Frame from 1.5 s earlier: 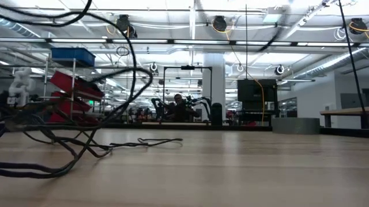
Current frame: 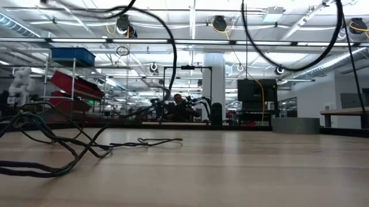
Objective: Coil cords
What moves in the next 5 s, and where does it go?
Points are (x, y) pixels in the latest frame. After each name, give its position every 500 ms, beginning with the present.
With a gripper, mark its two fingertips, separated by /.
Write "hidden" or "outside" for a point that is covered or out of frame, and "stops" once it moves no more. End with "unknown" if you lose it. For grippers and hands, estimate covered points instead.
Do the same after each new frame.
black cord: (130, 95) (138, 100) (146, 105) (147, 112) (120, 127) (110, 131) (111, 128) stops

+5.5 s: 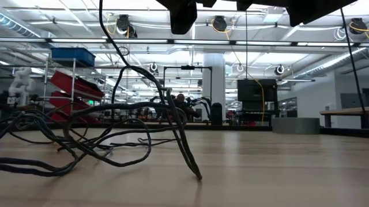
black cord: (112, 125) (113, 125) (113, 125) (113, 125) (111, 124) (103, 115) (92, 103) (97, 108) (94, 109) (98, 107) (106, 113)
robot's right gripper: outside outside/(101, 2) outside outside/(110, 2) (111, 2)/(111, 3) outside outside outside outside outside outside

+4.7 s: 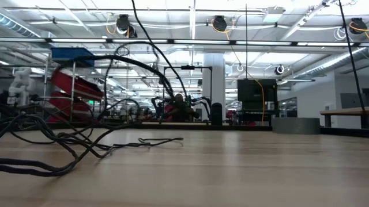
black cord: (101, 106) (109, 118) (115, 127) (115, 127) (115, 128) (116, 126) (116, 127) (118, 126) (117, 126) (108, 126) (101, 121)

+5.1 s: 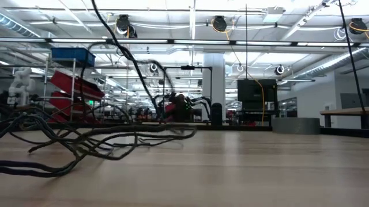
black cord: (99, 120) (104, 118) (101, 117) (99, 115) (102, 115) (107, 114) (111, 113) (121, 122) (126, 125) (123, 122) (120, 120)

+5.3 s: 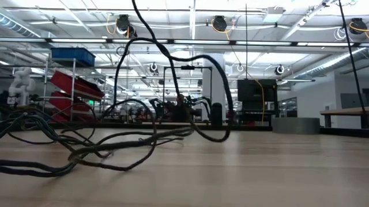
black cord: (118, 118) (119, 111) (121, 107) (122, 109) (123, 111) (120, 108) (112, 102) (105, 95) (107, 95) stops

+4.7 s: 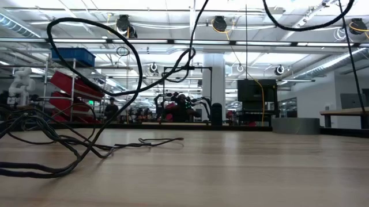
black cord: (107, 94) (108, 95) (110, 95) (108, 94) (97, 92) (85, 90) (76, 90) (68, 93) (61, 95) (60, 91) (62, 89)

